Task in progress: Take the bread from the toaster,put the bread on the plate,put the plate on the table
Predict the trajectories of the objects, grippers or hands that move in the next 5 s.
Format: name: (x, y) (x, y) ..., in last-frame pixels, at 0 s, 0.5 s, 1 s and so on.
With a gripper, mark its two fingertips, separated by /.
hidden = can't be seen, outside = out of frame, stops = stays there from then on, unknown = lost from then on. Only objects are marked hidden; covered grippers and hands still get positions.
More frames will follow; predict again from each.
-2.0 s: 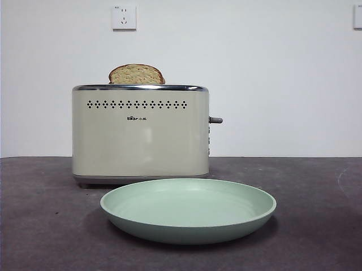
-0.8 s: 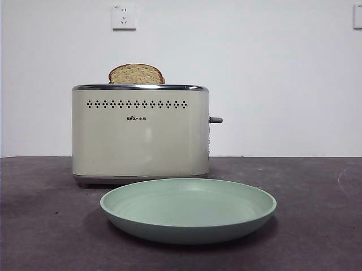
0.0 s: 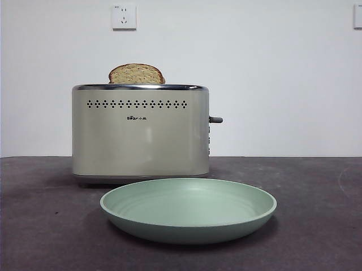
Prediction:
square slice of bread: (137, 102) (137, 102) (137, 102) (137, 102) (137, 102) (137, 102) (129, 43) (122, 0) hidden hidden hidden
left gripper: outside outside (132, 17)/(115, 33) (139, 50)/(125, 58) (138, 72)/(126, 75) (136, 80)/(130, 79) (126, 19)/(121, 18) outside outside outside outside
right gripper: outside outside outside outside outside outside outside (312, 13)/(336, 31) (288, 67)/(313, 85) (263, 121)/(289, 136) (252, 171)/(281, 182)

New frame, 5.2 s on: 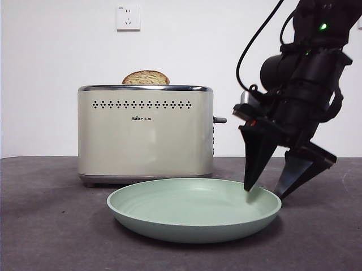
square slice of bread: hidden hidden hidden (99, 4) (192, 41) (219, 85) (220, 99) (250, 125) (263, 174) (256, 201) (256, 203)
pale green plate: (188, 210) (191, 210) (194, 200) (194, 129) (202, 91) (211, 103) (220, 108) (252, 128) (266, 176) (260, 205) (259, 207)
left gripper: outside outside outside outside (161, 15)/(152, 22) (202, 54)/(178, 79) (162, 29)/(126, 40) outside outside outside outside
right gripper: (247, 190)/(278, 199) (251, 195)/(270, 200) (256, 190)/(261, 190) (256, 127)/(261, 127) (266, 89)/(271, 90) (274, 91)/(279, 92) (280, 97)/(286, 97) (309, 112)/(315, 112) (320, 160)/(326, 160) (303, 188)/(330, 194) outside

